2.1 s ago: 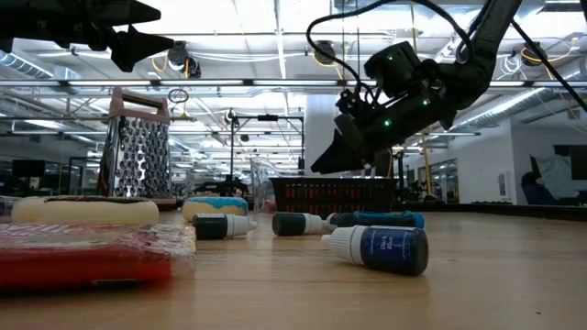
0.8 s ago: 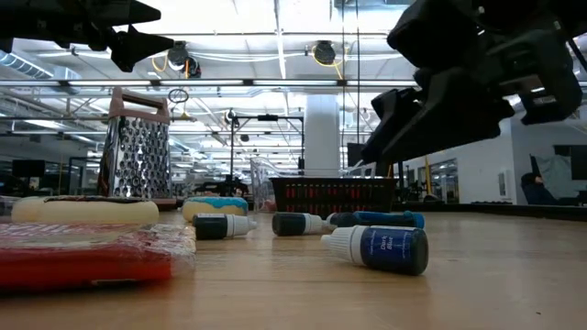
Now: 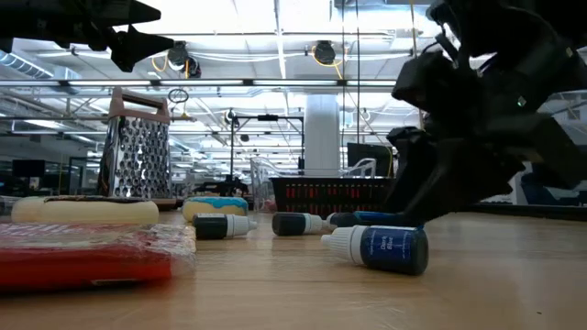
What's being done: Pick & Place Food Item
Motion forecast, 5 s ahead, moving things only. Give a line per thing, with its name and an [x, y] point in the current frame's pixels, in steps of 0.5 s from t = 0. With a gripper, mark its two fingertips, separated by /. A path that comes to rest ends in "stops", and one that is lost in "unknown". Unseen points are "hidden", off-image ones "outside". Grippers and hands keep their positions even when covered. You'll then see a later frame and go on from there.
blue and black marker: [389, 220] [389, 220] [389, 220] [383, 193] [375, 157] [367, 121] [361, 89] [354, 74] [342, 91] [334, 104] [336, 122]
robot's right gripper: [407, 221]/[389, 213] [412, 230]/[399, 221] [415, 231]/[407, 226] [407, 206]/[399, 203] [392, 164]/[385, 165] [386, 142]/[379, 145] [381, 67]/[375, 75] [371, 80]/[366, 86] [354, 95]/[352, 100] [345, 107]/[345, 111] [343, 125]/[344, 127]

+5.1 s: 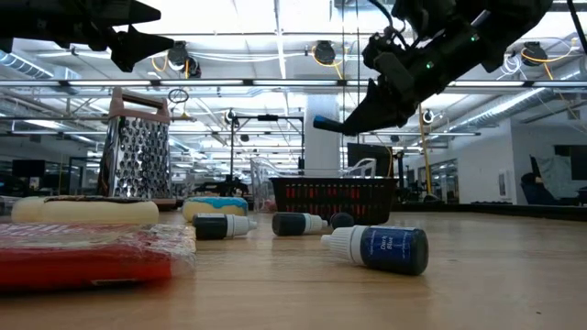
blue and black marker: [337, 127] [345, 143] [345, 170] [345, 178] hidden hidden hidden hidden hidden hidden hidden
dropper bottle with purple label: [342, 222] [342, 222] [342, 222] [342, 222] [342, 222] [342, 222] [342, 222] [342, 222] [351, 222] [363, 222] [371, 223]
robot's right gripper: [344, 130]/[346, 132] [350, 145]/[353, 147] [351, 172]/[354, 173] [351, 179]/[354, 180] [348, 177]/[354, 179] [325, 137]/[327, 143] [343, 93]/[335, 109] [356, 194]/[337, 196] [343, 215]/[333, 209] [368, 236]/[352, 227] [376, 238]/[361, 236]

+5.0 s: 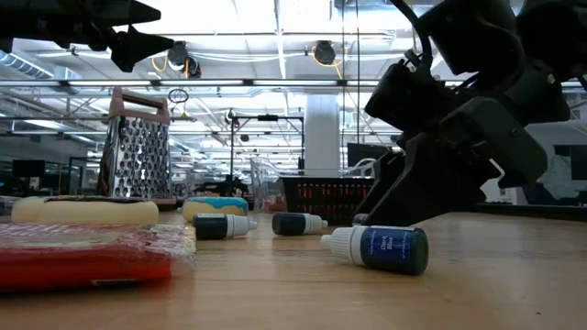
dropper bottle with purple label: [371, 223] [376, 223] [380, 212] [391, 160] [420, 169] [512, 225] [582, 242] stops
robot's right gripper: [376, 238]/[361, 236] [394, 253]/[371, 246] [397, 257]/[373, 248] [392, 178]/[366, 182] [397, 95]/[369, 113] [398, 105]/[374, 118] outside/[580, 27] outside outside outside outside

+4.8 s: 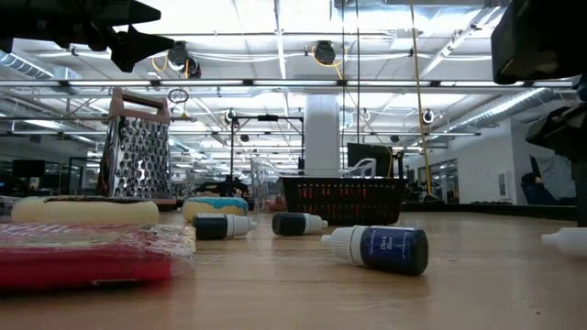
dropper bottle with purple label: [580, 243] [562, 243] [476, 208] [393, 143] [344, 93] [335, 127] [338, 144] [341, 161] [341, 161] [341, 161] hidden
robot's right gripper: outside [584, 261]/[566, 255] [454, 230]/[448, 229] [364, 107]/[363, 112] [327, 89]/[329, 92] [333, 139]/[335, 140] [341, 155]/[344, 156] [333, 164]/[336, 165] stops

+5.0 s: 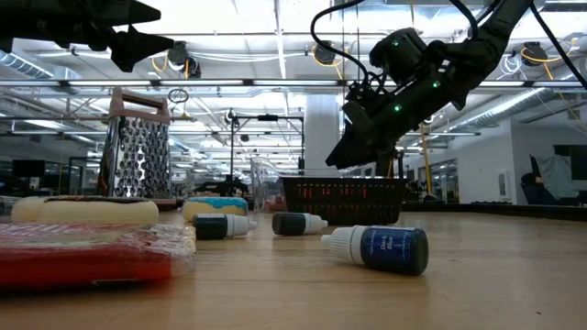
dropper bottle with dark blue label: [378, 248] [378, 248] [378, 248] [378, 248] [378, 248] [376, 248] [373, 247] [394, 181] [403, 144] [374, 115] [321, 65]
robot's right gripper: [330, 162]/[338, 165] [312, 132]/[319, 144] [331, 16]/[318, 56] [356, 58]/[342, 98] [370, 281]/[360, 266] [374, 287]/[367, 275] [370, 284]/[364, 275] [369, 175]/[363, 178] [387, 140]/[382, 143] [401, 173]/[394, 176] [352, 129]/[347, 136]

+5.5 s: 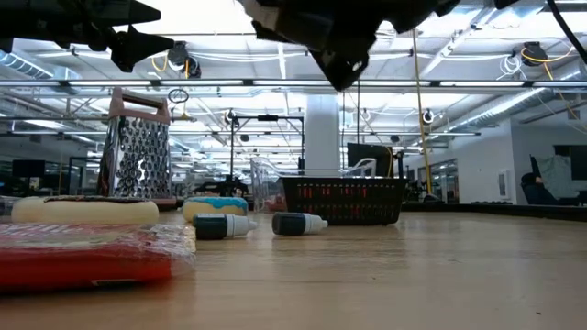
dropper bottle with dark blue label: [267, 16] [323, 31] [367, 51] [361, 93] [354, 134] [349, 167] hidden hidden hidden hidden hidden
robot's left gripper: [174, 41]/[161, 16] [174, 41]/[161, 16] [174, 41]/[161, 16] [174, 41]/[161, 16] [174, 41]/[161, 16] [174, 41]/[161, 16] [174, 41]/[161, 15] [174, 41]/[161, 16] [174, 41]/[161, 16] [174, 41]/[161, 15] [174, 44]/[164, 3]
robot's right gripper: outside/[256, 18] outside [377, 43]/[373, 51] [383, 91]/[383, 96] [335, 139]/[338, 141] [336, 167]/[340, 169] [333, 163]/[341, 168] [308, 114]/[311, 124] [323, 65]/[318, 85] [349, 35]/[335, 59] [349, 38]/[335, 62]

